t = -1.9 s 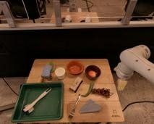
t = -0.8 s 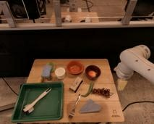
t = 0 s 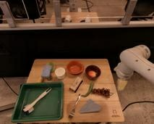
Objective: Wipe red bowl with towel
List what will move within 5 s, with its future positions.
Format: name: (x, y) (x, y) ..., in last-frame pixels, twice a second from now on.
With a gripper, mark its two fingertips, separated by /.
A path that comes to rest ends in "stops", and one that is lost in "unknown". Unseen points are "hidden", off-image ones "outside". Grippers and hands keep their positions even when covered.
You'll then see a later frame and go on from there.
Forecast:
robot's right gripper: (120, 90)/(115, 73) (120, 90)/(115, 73) (120, 90)/(115, 73) (120, 90)/(115, 73) (120, 90)/(115, 73) (119, 92)/(114, 74) (117, 95)/(112, 77) (116, 99)/(109, 81) (112, 103)/(105, 85) (108, 107)/(101, 89) (105, 109)/(97, 90)

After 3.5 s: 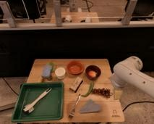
robot's right gripper: (116, 99)/(109, 81) (112, 103)/(105, 85) (108, 107)/(101, 89) (105, 109)/(97, 90) (103, 112)/(96, 94) (100, 114)/(93, 95) (99, 113)/(92, 95) (99, 114)/(93, 96) (98, 112)/(93, 98) (95, 109)/(93, 102) (95, 111)/(92, 101)

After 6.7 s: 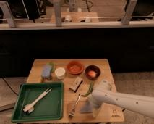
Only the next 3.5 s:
gray-blue folded towel: (90, 107) (89, 105) (88, 103) (87, 101) (86, 99) (85, 97) (84, 95) (83, 94)
robot's right gripper: (94, 116)/(88, 101) (92, 111)/(90, 105) (92, 109)/(91, 108) (93, 107)/(92, 106) (92, 104)/(91, 103) (91, 101)/(90, 100) (88, 96)/(87, 95) (85, 92)/(85, 91)

